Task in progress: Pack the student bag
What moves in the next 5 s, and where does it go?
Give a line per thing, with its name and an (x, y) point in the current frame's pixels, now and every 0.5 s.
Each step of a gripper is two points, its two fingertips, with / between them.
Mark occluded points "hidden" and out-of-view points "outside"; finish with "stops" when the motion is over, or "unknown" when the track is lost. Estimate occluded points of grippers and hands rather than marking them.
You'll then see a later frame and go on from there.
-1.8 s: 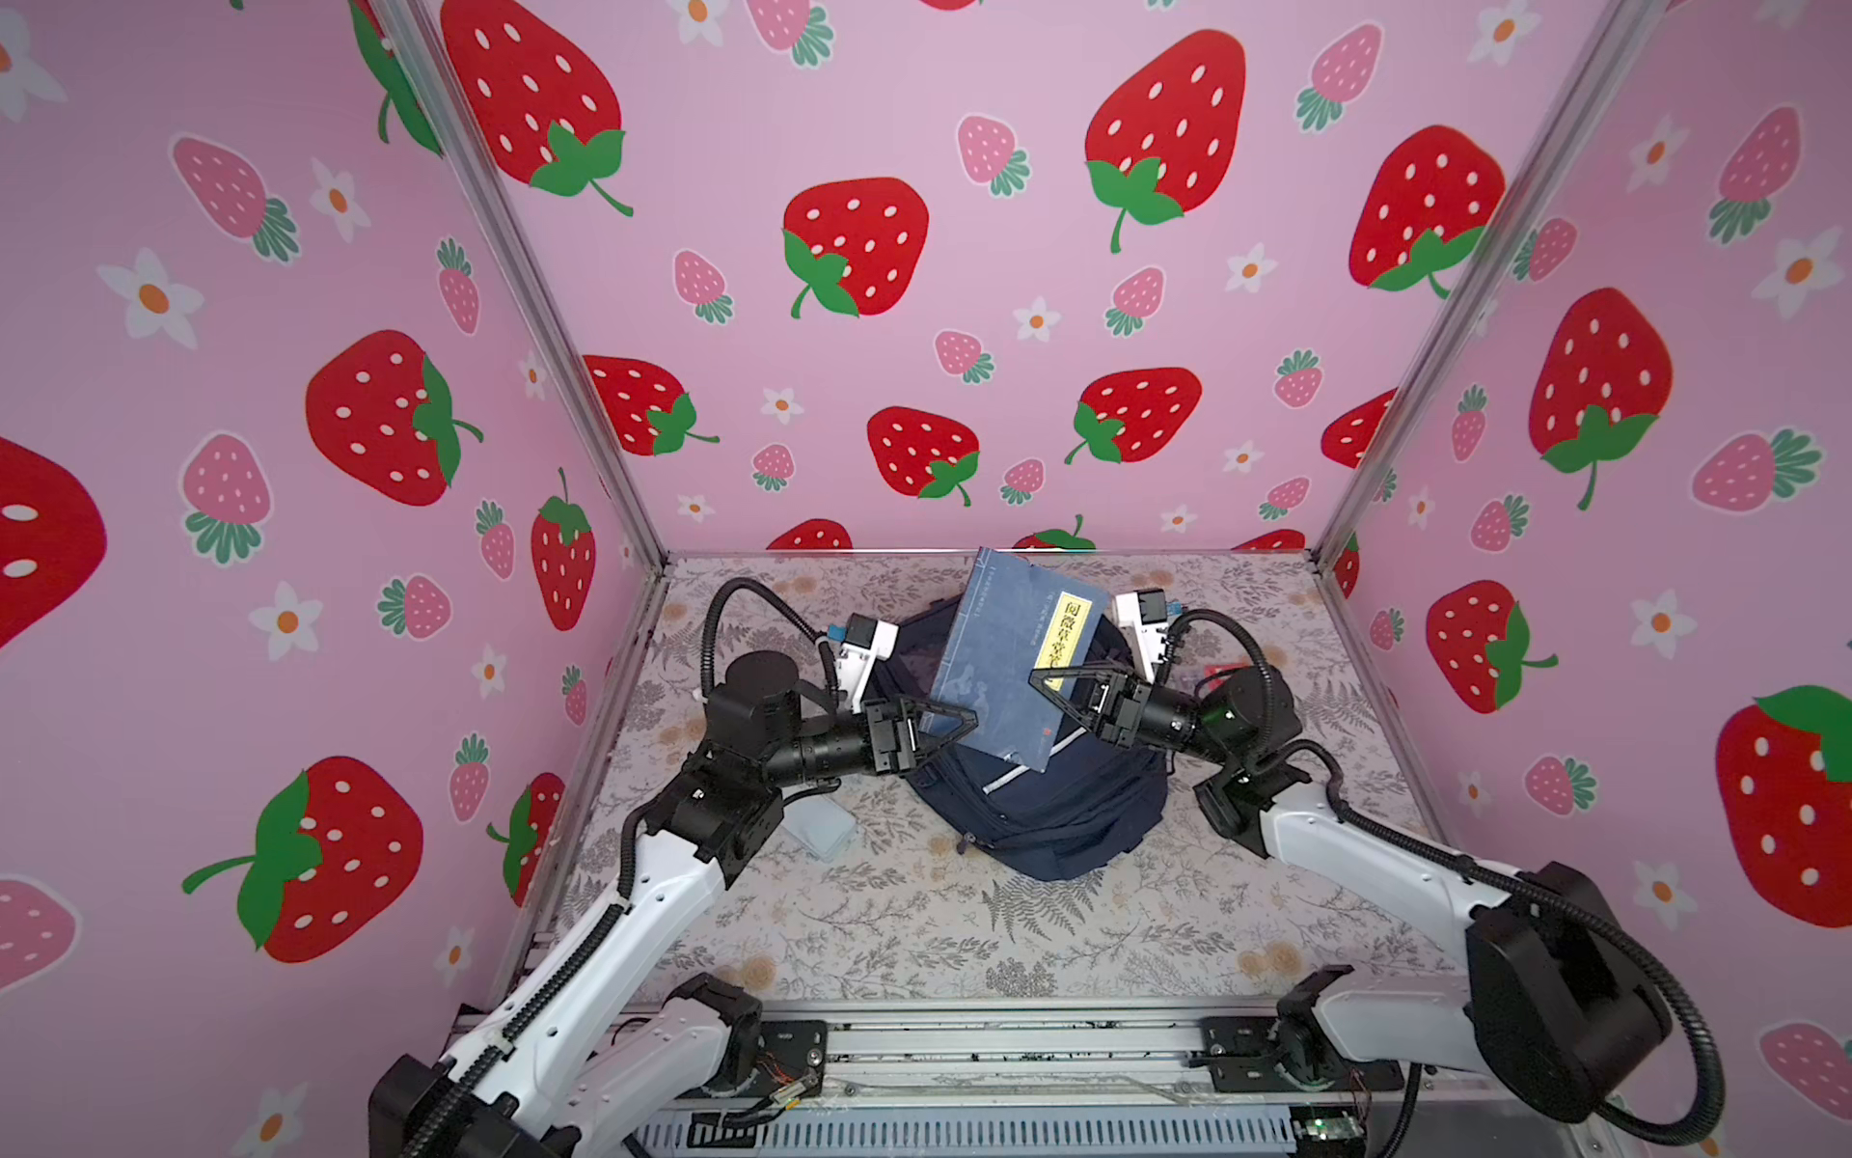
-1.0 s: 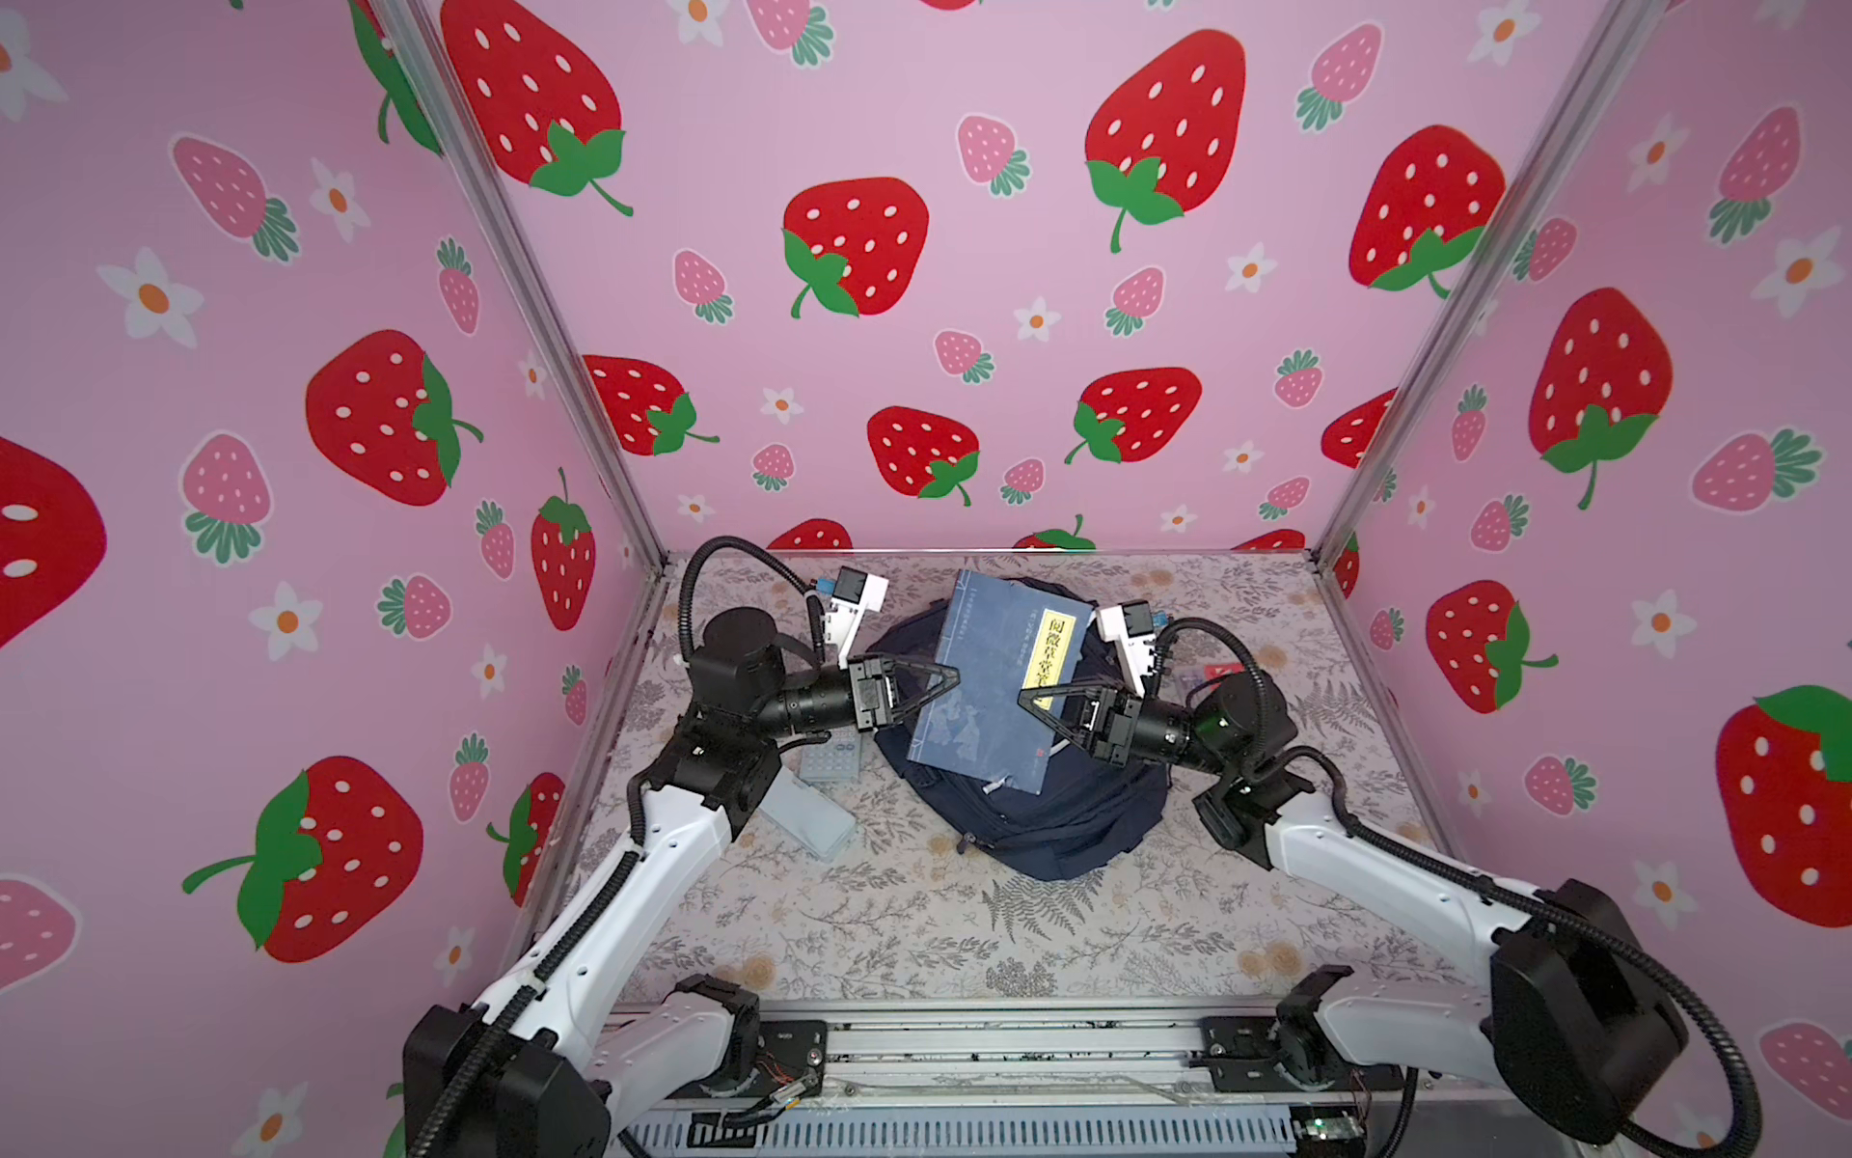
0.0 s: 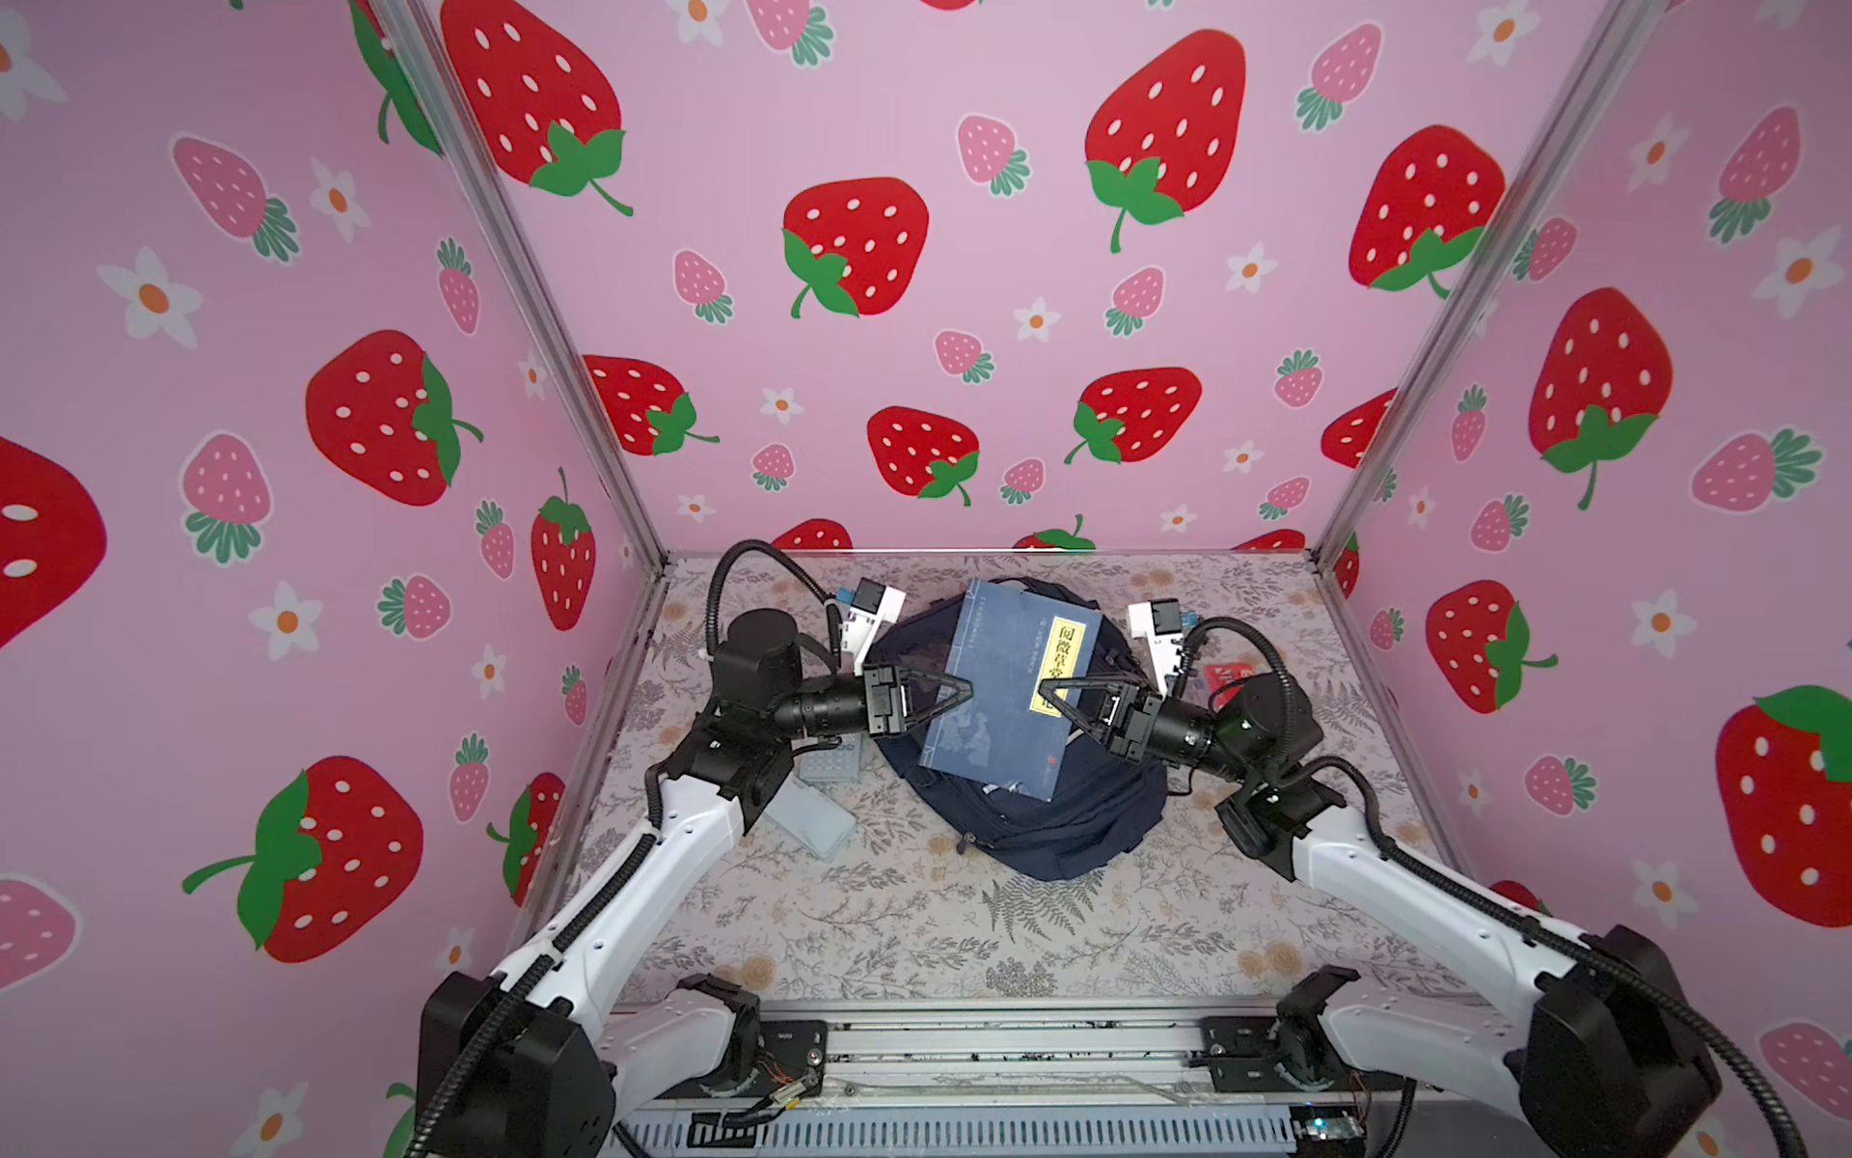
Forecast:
blue book with yellow label: (1010, 692) (1130, 694) (1227, 699) (1229, 722) (1231, 731) (1233, 749) (1181, 790) (1148, 785) (1116, 783) (1091, 782) hidden
robot's left gripper: (961, 688)/(969, 690) (996, 702)/(1036, 722) (1056, 758)/(1086, 800) (1070, 772)/(1074, 779) (1070, 734)/(1071, 736) (1058, 717)/(1060, 718) (1060, 701)/(1062, 701) stops
robot's right gripper: (1044, 685)/(1044, 684) (1179, 663)/(1182, 665) (1244, 702)/(1247, 705) (1243, 724)/(1246, 727) (1247, 723)/(1250, 725) (1250, 749)/(1254, 752) (1203, 793)/(1206, 796) (1169, 781)/(1170, 783) (1146, 768)/(1148, 770) (1098, 763)/(1099, 765) (1068, 736)/(1070, 741)

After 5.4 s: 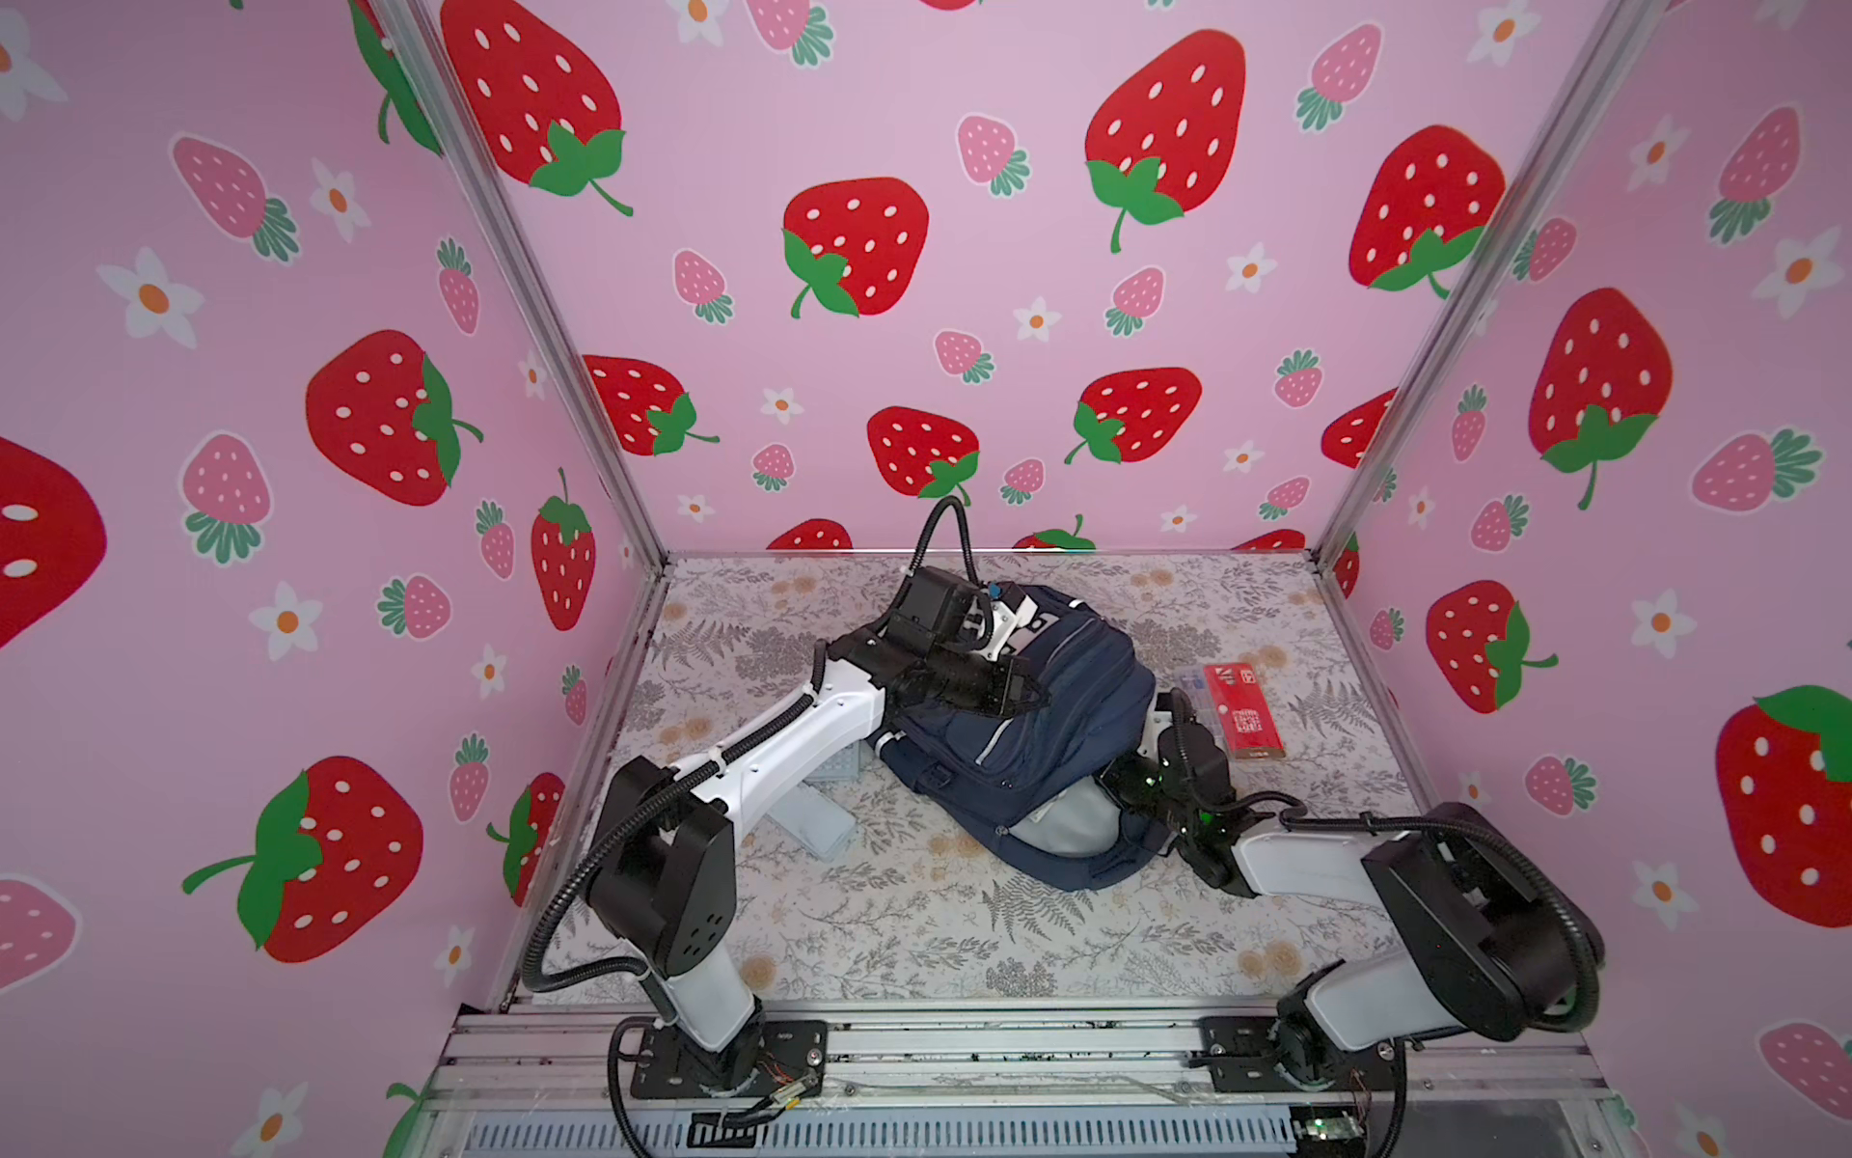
robot's left gripper: (1045, 696)/(1047, 696) (1045, 697)/(1047, 697) (1044, 697)/(1045, 698) (1054, 728)/(1076, 739) (1017, 762)/(1051, 799) (1019, 791)/(1041, 819) (1018, 791)/(1048, 829) (1033, 804)/(1035, 807) (1044, 753)/(1046, 755) (1048, 747)/(1051, 748) (1049, 732)/(1051, 733)
robot's right gripper: (1065, 732)/(1080, 754) (1066, 755)/(1069, 759) (1071, 749)/(1089, 767) (1165, 805)/(1188, 822) (1160, 826)/(1183, 839) (1145, 834)/(1168, 844) (1138, 834)/(1161, 843) (1116, 841)/(1140, 847) (1035, 855)/(1059, 853) (996, 849)/(1021, 848) (1008, 825)/(1033, 827)

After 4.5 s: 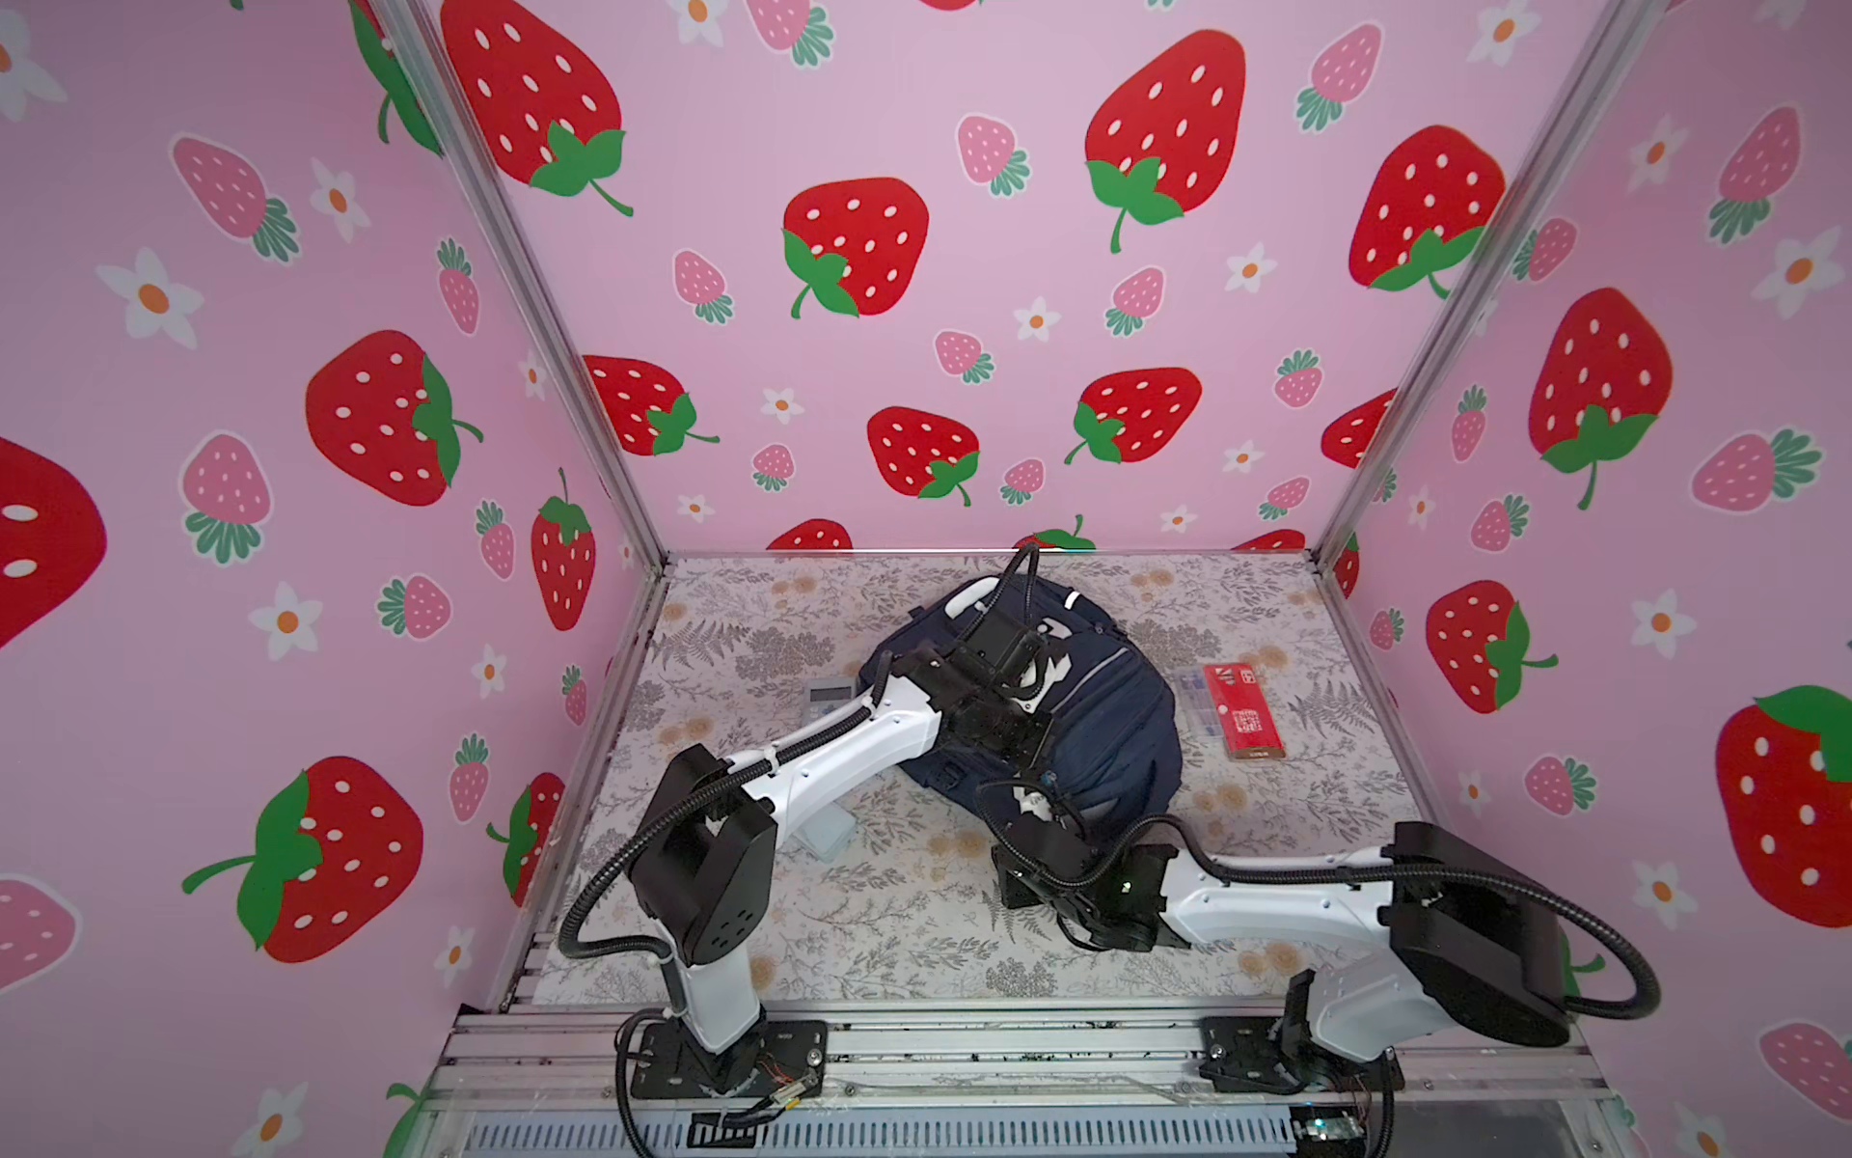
robot's left gripper: (1048, 747)/(1051, 748) (1049, 732)/(1051, 733) (1052, 725)/(1054, 726) (1050, 727)/(1052, 727) (978, 744)/(1018, 750) (988, 828)/(1025, 817) (1017, 820)/(1024, 816) (985, 809)/(986, 809) (917, 789)/(940, 778) (983, 834)/(1029, 813) (1012, 846)/(1036, 830)
robot's right gripper: (996, 849)/(1021, 848) (1008, 825)/(1033, 827) (1023, 803)/(1034, 804) (1019, 814)/(1024, 815) (1030, 822)/(1034, 823) (1034, 840)/(1038, 841) (1045, 849)/(1049, 850) (1093, 843)/(1096, 845) (1107, 841)/(1110, 842) (1075, 849)/(1078, 850) (1067, 854)/(1070, 855)

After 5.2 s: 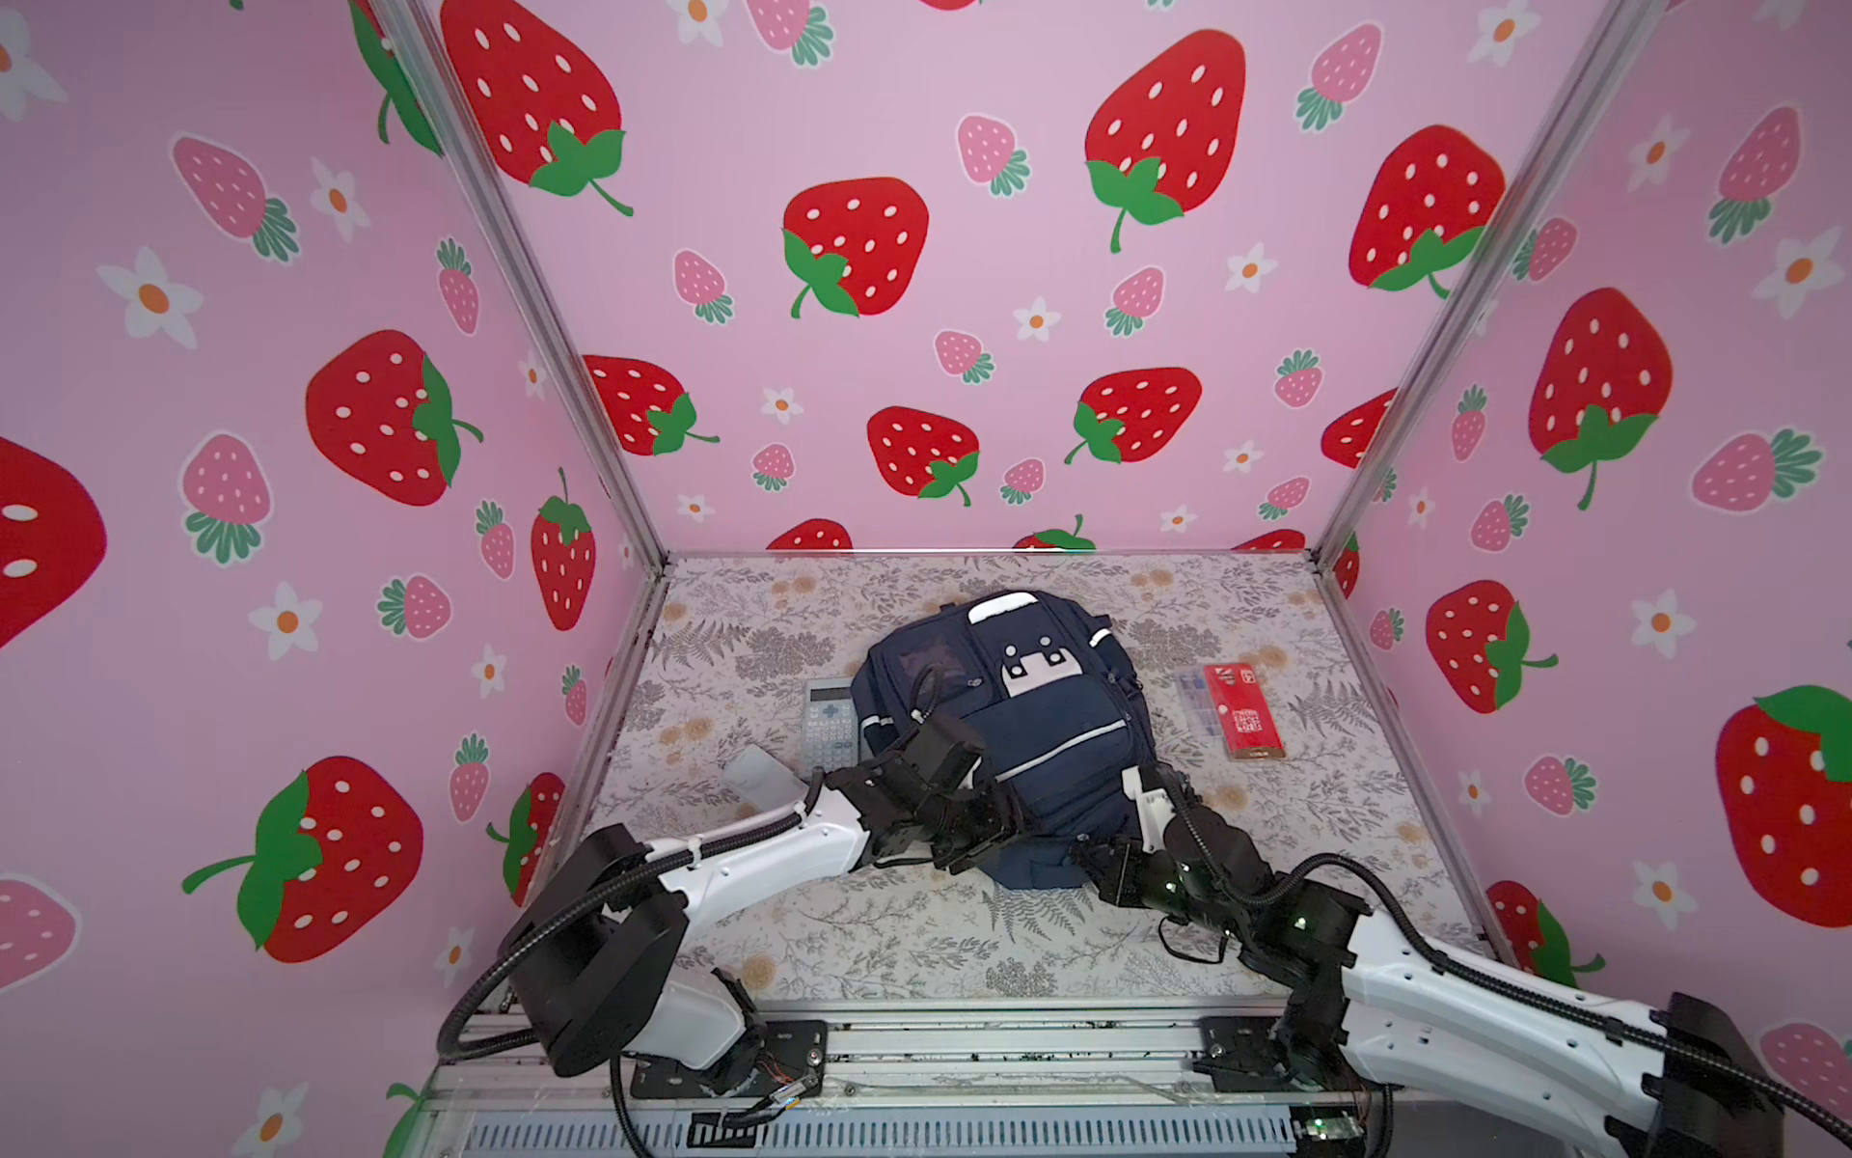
robot's left gripper: (1001, 847)/(1040, 825) (1002, 833)/(1048, 863) (1035, 834)/(1058, 856) (1035, 832)/(1036, 833) (921, 805)/(944, 815) (981, 792)/(1030, 826) (999, 819)/(1013, 831) (1018, 813)/(1020, 814) stops
robot's right gripper: (1073, 851)/(1076, 852) (1074, 849)/(1077, 850) (1076, 851)/(1079, 851) (1121, 812)/(1124, 814) (1157, 795)/(1157, 795) (1096, 818)/(1121, 823) (1070, 833)/(1104, 833) (1076, 795)/(1111, 802) (1084, 810)/(1112, 806) (1074, 803)/(1098, 795) (1082, 796)/(1084, 795)

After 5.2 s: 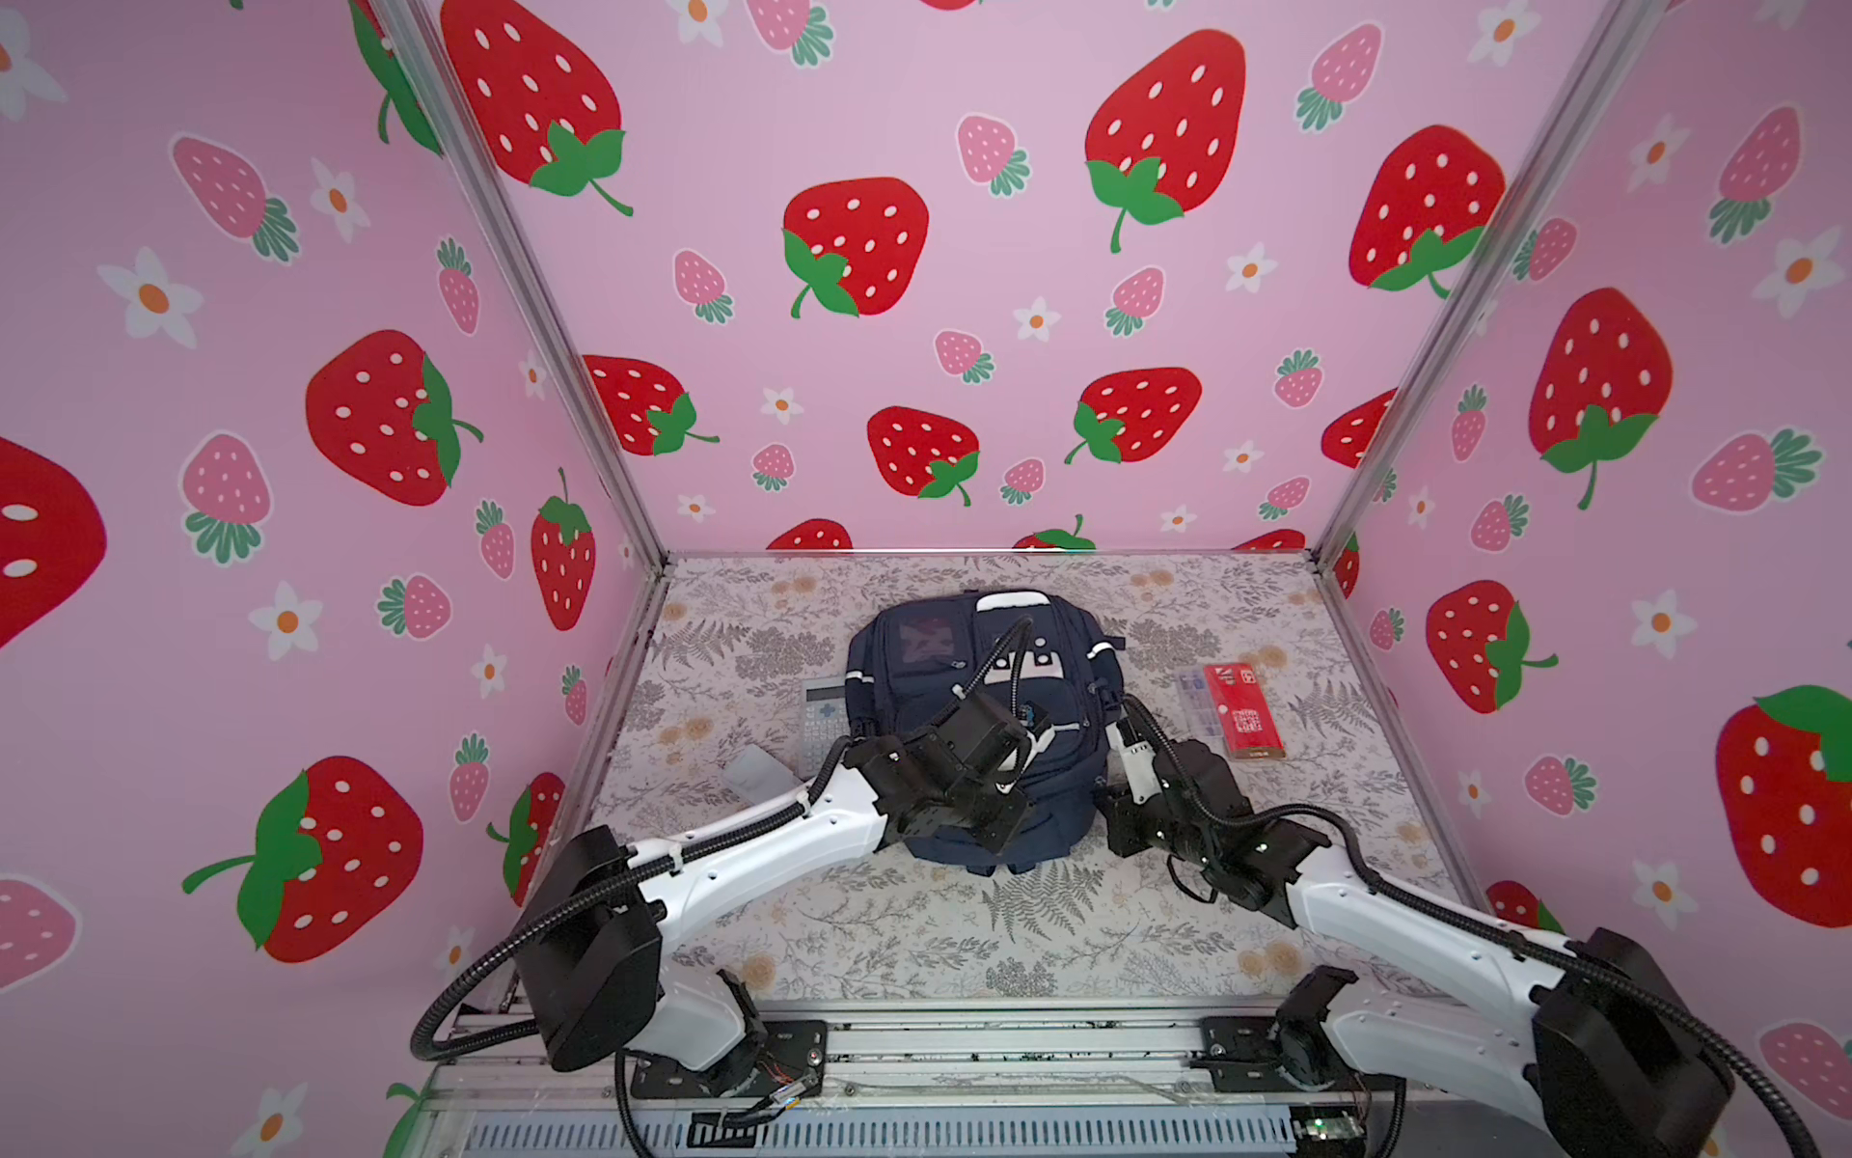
robot's left gripper: (1016, 803)/(1017, 804) (1014, 813)/(1015, 813) (990, 785)/(1029, 811) (983, 766)/(1016, 802) (985, 775)/(1004, 799) (993, 769)/(995, 771) (997, 774)/(998, 775) (997, 774)/(999, 776) (1004, 778)/(1006, 779) (992, 740)/(994, 740) (1018, 738)/(1020, 738)
robot's right gripper: (1098, 795)/(1100, 795) (1119, 777)/(1121, 777) (1137, 759)/(1172, 759) (1135, 726)/(1169, 731) (1124, 734)/(1147, 741) (1094, 687)/(1110, 695) (1089, 683)/(1104, 696) (1091, 678)/(1093, 680) (1104, 669)/(1106, 670) (1107, 687)/(1108, 687) (1072, 729)/(1074, 728)

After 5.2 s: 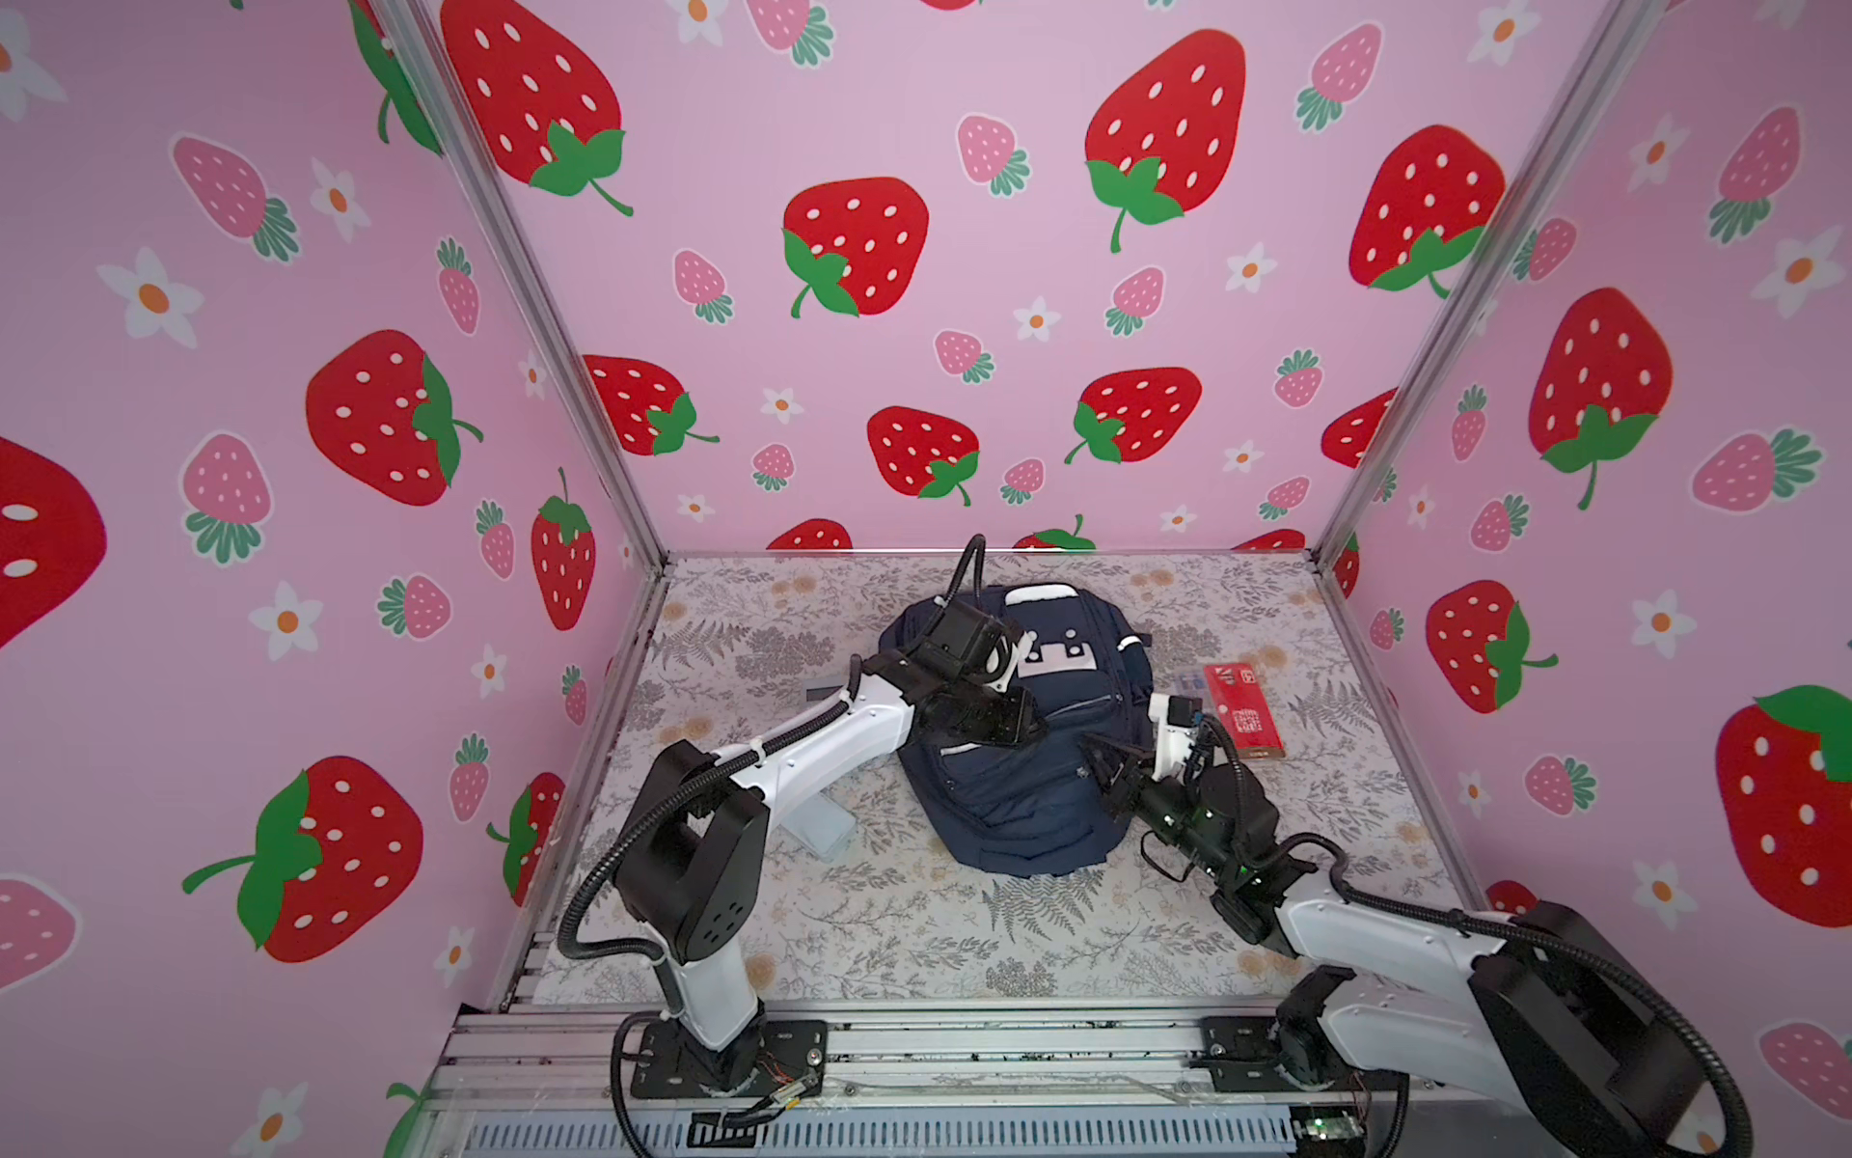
navy backpack: (1019, 727) (1019, 727) (1019, 727) (1021, 724) (1041, 722) (1052, 722) (1058, 723) (1049, 724) (1034, 724) stops
robot's left gripper: (1022, 725)/(1044, 728) (980, 735)/(1014, 763) (979, 754)/(1014, 789) (982, 777)/(989, 785) (1018, 730)/(1019, 731) (1047, 717)/(1049, 718) (1044, 718)/(1046, 718) (1010, 733)/(1012, 734) (985, 746)/(993, 751) (871, 675)/(938, 694) (807, 713)/(870, 713)
robot's right gripper: (1080, 741)/(1081, 741) (1092, 740)/(1093, 740) (1099, 738)/(1101, 738) (1098, 739)/(1100, 739) (1095, 733)/(1097, 732) (1043, 740)/(1045, 739) (993, 747)/(996, 746) (1007, 780)/(1048, 758) (1115, 717)/(1189, 730) (1130, 698)/(1199, 720) (1100, 694)/(1166, 703)

